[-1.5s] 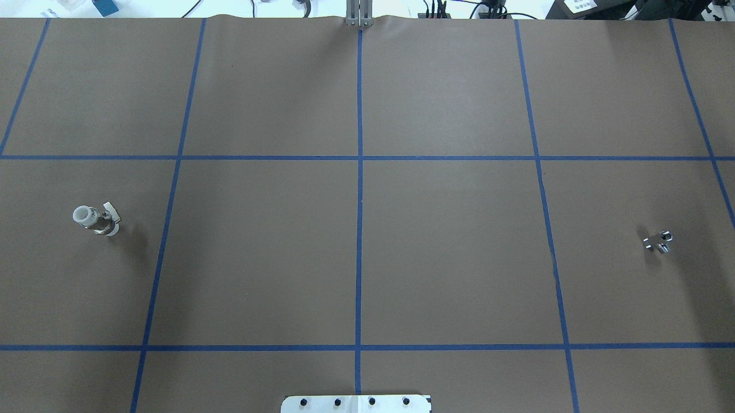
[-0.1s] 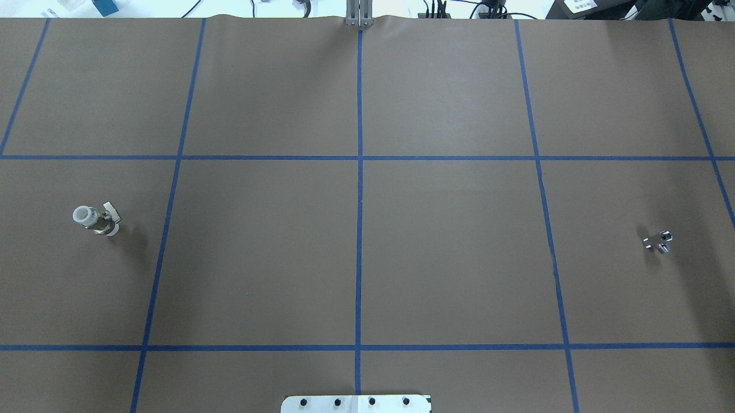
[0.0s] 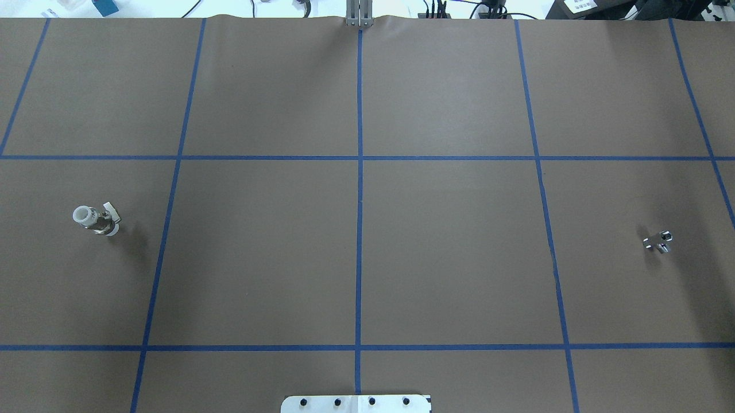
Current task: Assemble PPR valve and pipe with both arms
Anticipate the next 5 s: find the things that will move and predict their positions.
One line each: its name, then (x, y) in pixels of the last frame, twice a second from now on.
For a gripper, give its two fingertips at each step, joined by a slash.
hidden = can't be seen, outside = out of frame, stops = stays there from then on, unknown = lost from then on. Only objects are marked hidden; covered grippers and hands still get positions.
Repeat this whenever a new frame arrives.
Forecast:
white PPR valve: (98, 220) (98, 220) (98, 220) (98, 220) (98, 220) (98, 220) (98, 220) (97, 221) (108, 214) (176, 201) (268, 202)
robot's left gripper: outside outside outside (43, 189)/(79, 206) (73, 192)/(106, 209) (84, 201)/(118, 215) (86, 209)/(110, 219) (85, 218)/(103, 226) (101, 210)/(120, 216) (166, 192)/(187, 190) (274, 203)/(295, 195)

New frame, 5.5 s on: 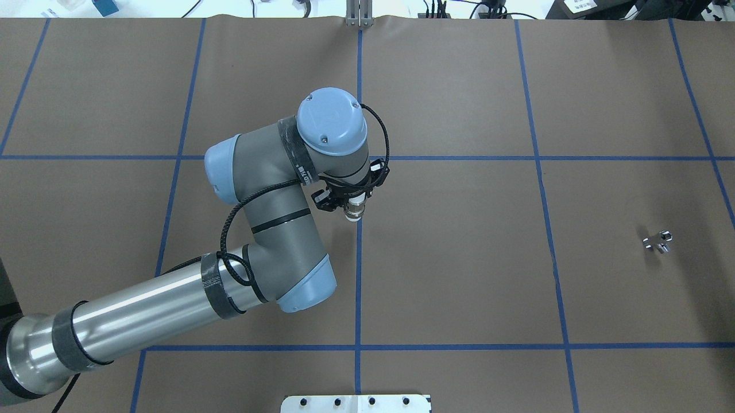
robot's left gripper: (345, 204)/(365, 193) (356, 209)/(375, 199) (355, 210)/(374, 200) (355, 211)/(375, 202) (353, 212)/(375, 202) (349, 212)/(384, 198) (341, 208)/(387, 194) (233, 204)/(285, 204) (52, 157)/(103, 179) outside outside
robot's right gripper: outside outside outside outside outside outside outside outside outside (710, 202)/outside (668, 231)/(702, 216)

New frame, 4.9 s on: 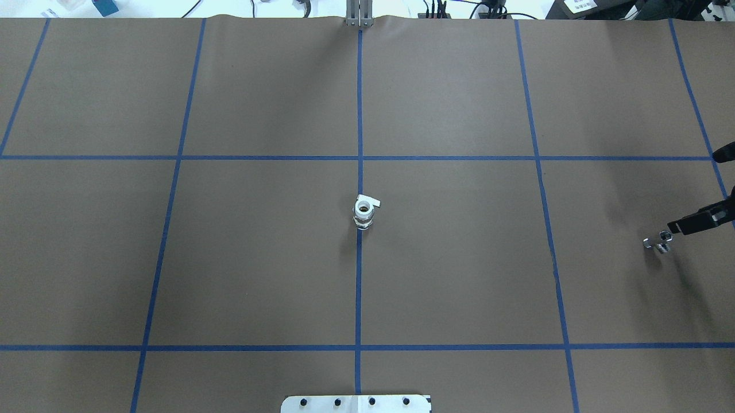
chrome pipe fitting: (658, 242) (658, 242) (658, 242) (658, 242) (648, 238) (599, 204) (543, 171) (456, 171) (384, 190) (366, 195) (362, 202)
robot's right gripper: (671, 228)/(705, 213) (657, 244)/(688, 227) (645, 247)/(676, 229) (643, 248)/(664, 236) (646, 245)/(656, 239) (611, 219)/(621, 214) (534, 173)/(546, 171) (443, 169)/(458, 170) (374, 185)/(390, 188) (351, 189)/(367, 192) (354, 197)/(369, 200)

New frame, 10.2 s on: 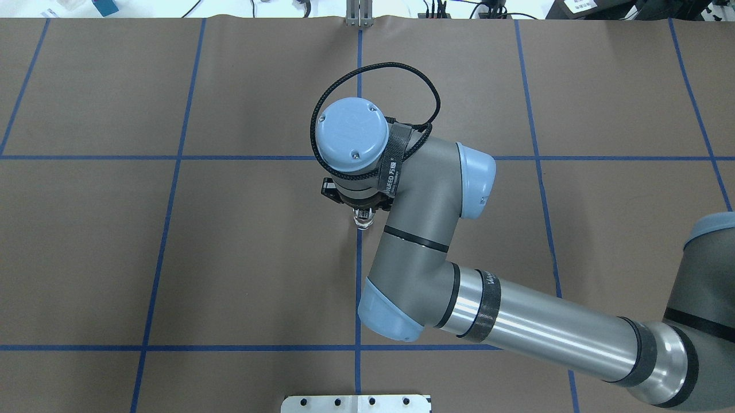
robot's right gripper: (357, 207)/(372, 209) (357, 208)/(371, 210) (353, 206)/(367, 208) (353, 206)/(367, 209) (348, 203)/(373, 207) (336, 197)/(382, 204) (356, 165)/(405, 171) (466, 121)/(516, 121) (591, 100)/(640, 89) (709, 115)/outside outside

